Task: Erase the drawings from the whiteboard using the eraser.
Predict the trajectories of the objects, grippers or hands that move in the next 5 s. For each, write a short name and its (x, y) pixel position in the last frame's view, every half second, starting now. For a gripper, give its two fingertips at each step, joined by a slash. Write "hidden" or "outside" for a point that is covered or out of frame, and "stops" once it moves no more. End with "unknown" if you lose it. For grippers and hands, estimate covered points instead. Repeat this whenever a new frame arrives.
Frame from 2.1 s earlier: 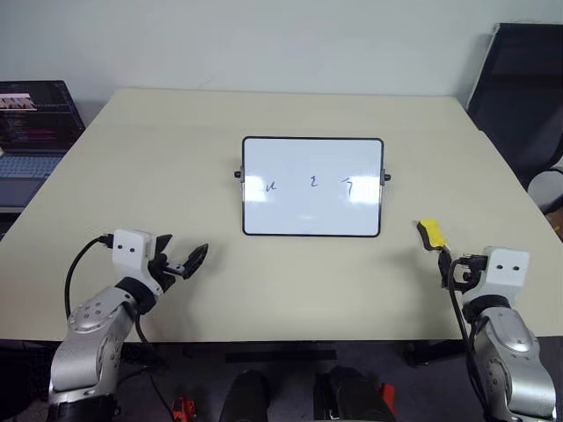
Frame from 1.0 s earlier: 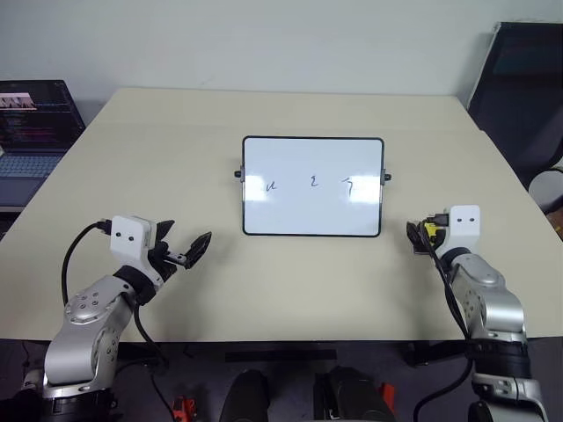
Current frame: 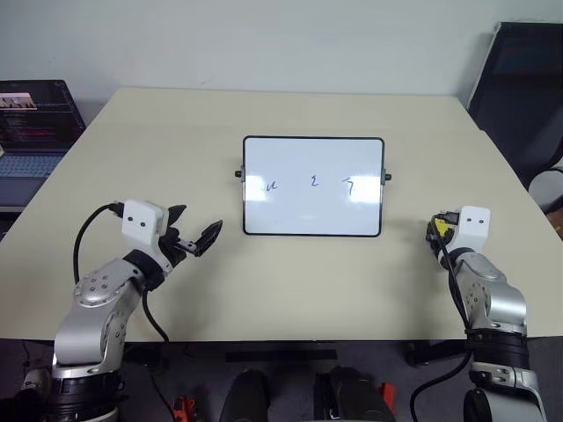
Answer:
yellow and black eraser: (441, 231) (407, 201) (369, 177) (357, 190) (356, 199) (346, 182) (355, 203) (356, 212) (343, 207) (315, 170) (326, 205)
left gripper: (186, 206)/(223, 221) (226, 197)/(258, 218) (262, 196)/(290, 220) (276, 193)/(302, 220) (273, 195)/(300, 221) (274, 195)/(301, 222) (272, 198)/(299, 224) (254, 201)/(284, 223) (233, 200)/(265, 218) (243, 189)/(275, 210) (243, 192)/(275, 212)
right gripper: (429, 226)/(449, 228) (396, 198)/(416, 197) (358, 176)/(378, 174) (346, 190)/(366, 186) (346, 200)/(365, 194) (337, 183)/(355, 176) (345, 204)/(364, 197) (343, 210)/(362, 203) (328, 205)/(347, 195) (303, 171)/(320, 160) (315, 207)/(333, 196)

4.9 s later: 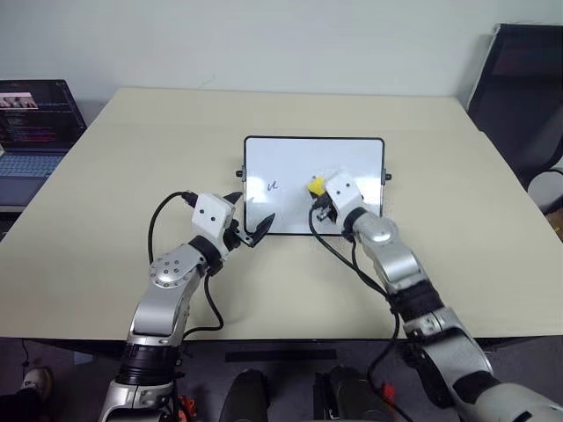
yellow and black eraser: (321, 191) (316, 190) (304, 172) (339, 203) (293, 174) (310, 182) (311, 183) (326, 196) (302, 175) (315, 184) (302, 180)
right gripper: (311, 193)/(327, 182) (306, 192)/(323, 182) (294, 174)/(311, 164) (329, 207)/(345, 195) (283, 178)/(300, 166) (300, 185)/(317, 174) (301, 187)/(318, 175) (317, 200)/(333, 188) (292, 179)/(309, 167) (306, 188)/(322, 176) (292, 184)/(309, 172)

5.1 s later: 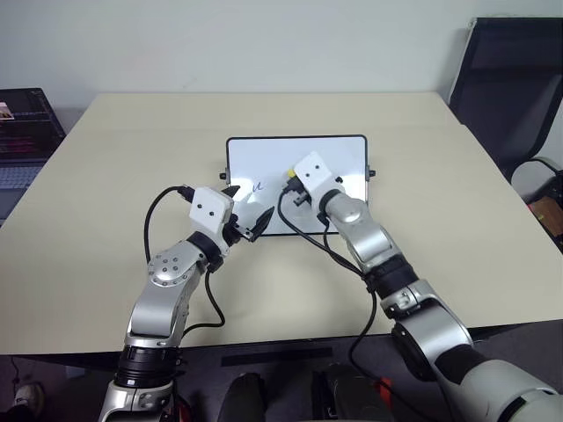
yellow and black eraser: (299, 179) (309, 177) (318, 184) (308, 178) (319, 190) (296, 177) (333, 193) (291, 178) (316, 193) (341, 207) (354, 211)
left gripper: (240, 186)/(274, 207) (239, 190)/(273, 210) (240, 188)/(274, 209) (240, 189)/(273, 209) (238, 191)/(272, 210) (239, 190)/(273, 210) (239, 188)/(274, 208) (240, 189)/(274, 210) (231, 195)/(265, 214) (223, 201)/(257, 217) (217, 203)/(253, 218)
right gripper: (289, 183)/(306, 171) (299, 181)/(315, 169) (309, 189)/(325, 177) (299, 182)/(315, 170) (310, 195)/(326, 182) (287, 181)/(303, 169) (324, 198)/(340, 185) (282, 183)/(298, 171) (305, 194)/(322, 183) (328, 206)/(346, 196) (339, 208)/(358, 199)

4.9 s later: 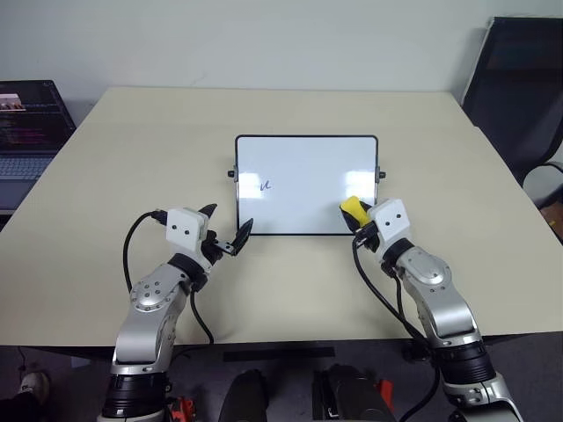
yellow and black eraser: (355, 213) (349, 204) (343, 195) (309, 183) (274, 168) (266, 169) (263, 213) (278, 180) (277, 173) (270, 177) (254, 211)
left gripper: (217, 204)/(252, 219) (218, 201)/(254, 216) (220, 199)/(256, 214) (223, 194)/(259, 210) (223, 194)/(259, 210) (219, 196)/(255, 213) (214, 198)/(251, 212) stops
right gripper: (340, 210)/(360, 201) (333, 201)/(352, 191) (327, 193)/(346, 182) (296, 182)/(313, 169) (264, 172)/(279, 158) (258, 175)/(272, 161) (257, 220)/(268, 205) (269, 186)/(284, 172) (268, 178)/(283, 165) (263, 183)/(276, 169) (248, 219)/(259, 203)

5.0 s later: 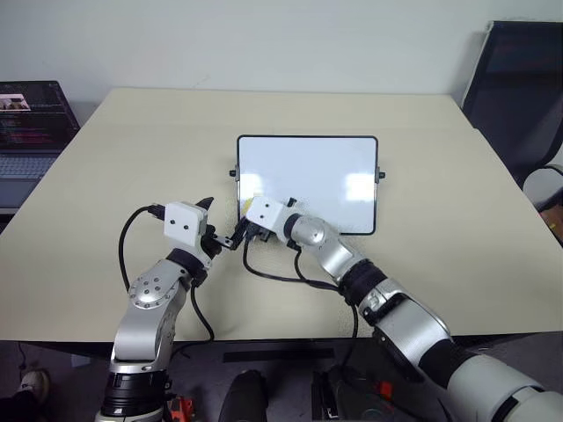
yellow and black eraser: (254, 211) (264, 202) (275, 184) (284, 184) (283, 215) (334, 210) (395, 219) (446, 234) (437, 236) stops
left gripper: (214, 197)/(251, 212) (216, 193)/(254, 208) (216, 192)/(254, 207) (217, 191)/(255, 207) (220, 190)/(257, 207) (239, 191)/(272, 211) (273, 195)/(302, 220) (311, 208)/(333, 239) (321, 232)/(334, 266) (321, 231)/(334, 266) (274, 191)/(297, 219)
right gripper: (248, 219)/(259, 203) (258, 209)/(271, 194) (268, 191)/(281, 176) (277, 191)/(290, 176) (275, 221)/(288, 206) (324, 213)/(339, 201) (384, 221)/(402, 213) (435, 232)/(456, 229) (425, 234)/(446, 230) (412, 231)/(451, 227) (442, 198)/(484, 201)

